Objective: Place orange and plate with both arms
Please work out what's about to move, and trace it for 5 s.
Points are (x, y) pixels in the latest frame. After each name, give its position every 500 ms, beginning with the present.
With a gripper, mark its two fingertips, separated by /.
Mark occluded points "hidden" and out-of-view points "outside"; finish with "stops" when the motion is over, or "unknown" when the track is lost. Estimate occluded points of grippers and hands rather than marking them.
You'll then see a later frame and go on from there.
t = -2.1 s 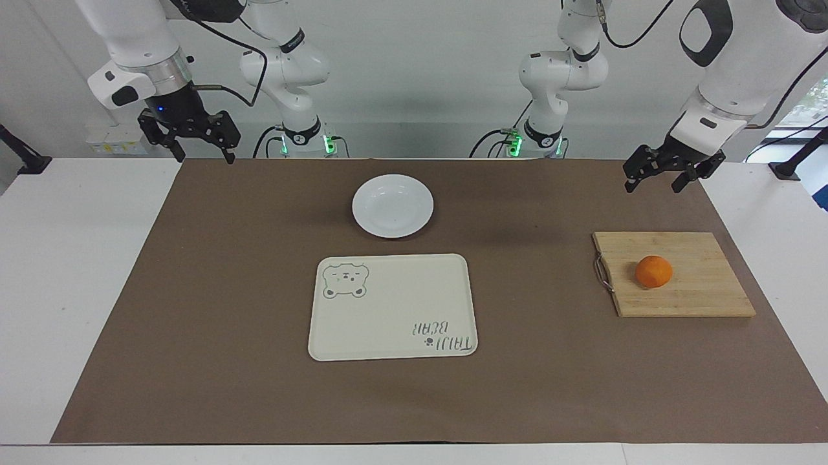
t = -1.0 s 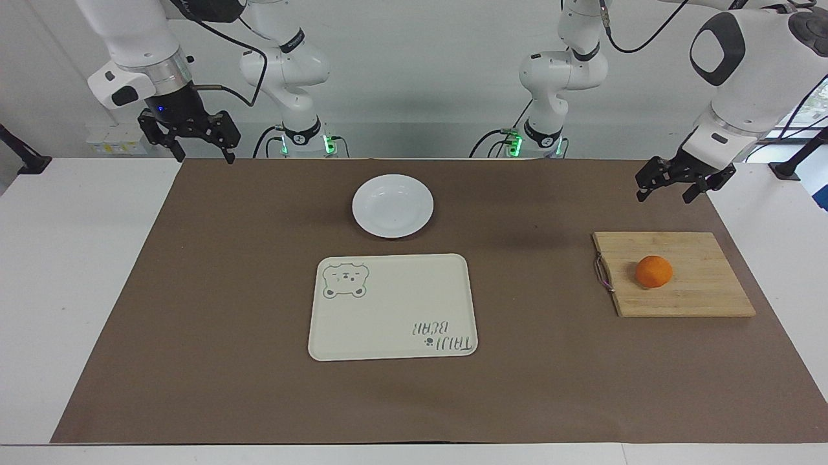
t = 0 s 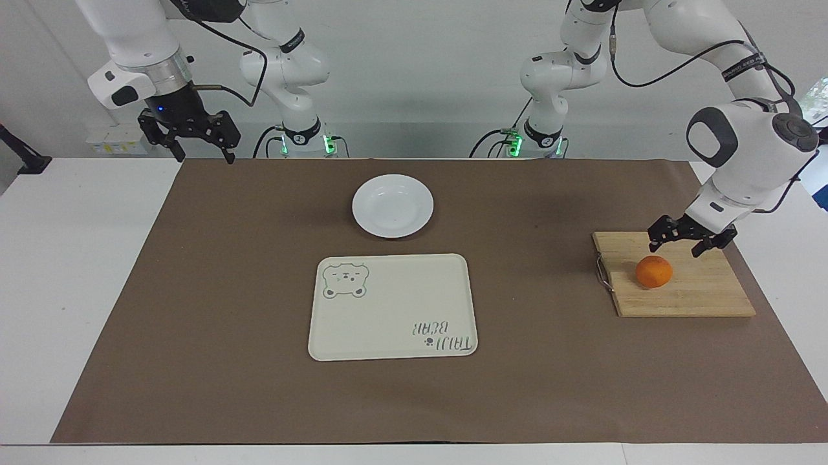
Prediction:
orange: (653, 271) (654, 272) (656, 273) (659, 273) (664, 271) (677, 256) (672, 231) (654, 204) (585, 200) (514, 207) (459, 211)
robot's left gripper: (655, 248)/(695, 252) (647, 264)/(685, 268) (642, 272)/(678, 275) (640, 276)/(672, 279) (645, 275)/(675, 278) (658, 262)/(691, 263) (653, 232)/(687, 230) (633, 204)/(669, 201) (561, 204)/(597, 202) (491, 213)/(524, 210) (438, 218)/(469, 213)

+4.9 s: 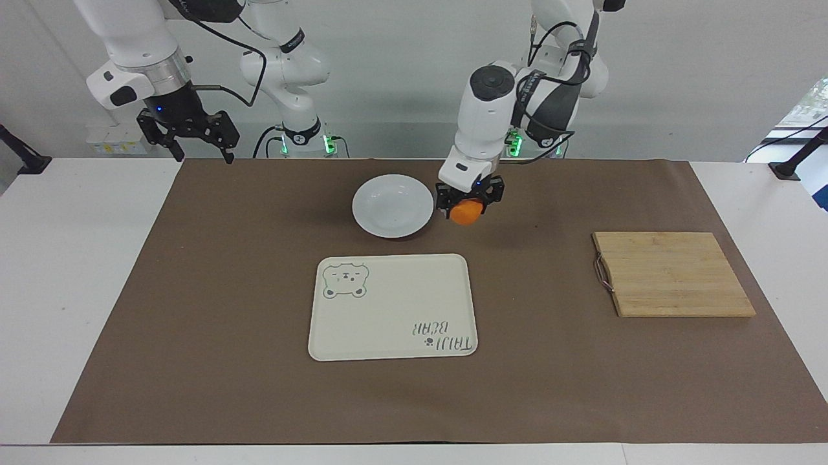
orange: (466, 211) (427, 211) (402, 209) (399, 209) (407, 205) (386, 216) stops
robot's left gripper: (448, 218)/(479, 213) (410, 219)/(438, 215) (387, 219)/(413, 213) (383, 222)/(413, 214) (415, 233)/(448, 224) (500, 245)/(537, 240) (563, 238)/(605, 237) (622, 228)/(665, 228) (636, 198)/(678, 197) (636, 182)/(677, 180) (634, 182)/(674, 177)
robot's right gripper: (183, 158)/(229, 160) (183, 158)/(229, 160) (183, 158)/(229, 160) (183, 158)/(229, 160) (184, 158)/(230, 160) (203, 160)/(246, 159) (247, 177)/(279, 170) (281, 199)/(306, 189) (312, 205)/(330, 192) (332, 205)/(345, 191) (348, 203)/(361, 189)

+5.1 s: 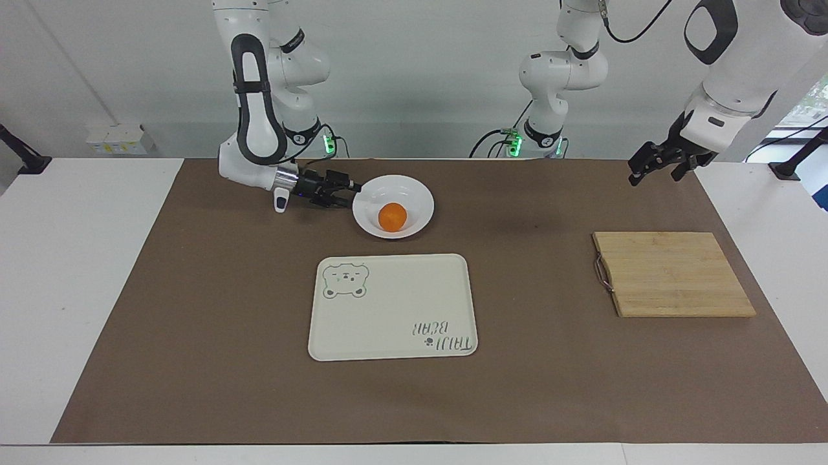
orange: (392, 217) (392, 217) (392, 217) (403, 215) (406, 198) (393, 201) (411, 227) (414, 263) (416, 292) stops
white plate: (392, 205) (392, 205) (392, 205) (394, 204) (398, 206) (401, 219) (405, 250) (404, 286) (400, 300) stops
robot's right gripper: (348, 203)/(361, 190) (353, 203)/(366, 190) (364, 201)/(370, 195) (367, 200)/(368, 199) (369, 201)/(370, 201) (370, 210)/(371, 209) (373, 238)/(374, 238) (370, 277)/(371, 277) (368, 288)/(369, 287) (365, 287)/(366, 287) (361, 287)/(367, 285)

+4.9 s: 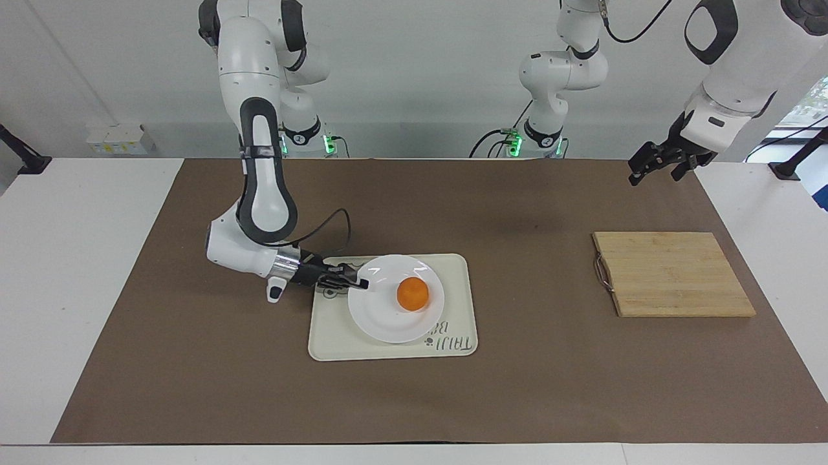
robot's right gripper: (363, 287)/(366, 286) (343, 288)/(363, 279) (305, 281)/(333, 275) (261, 242)/(297, 241) (215, 199)/(254, 201) (180, 181)/(221, 182) (163, 150)/(208, 152) (176, 147)/(224, 150) stops

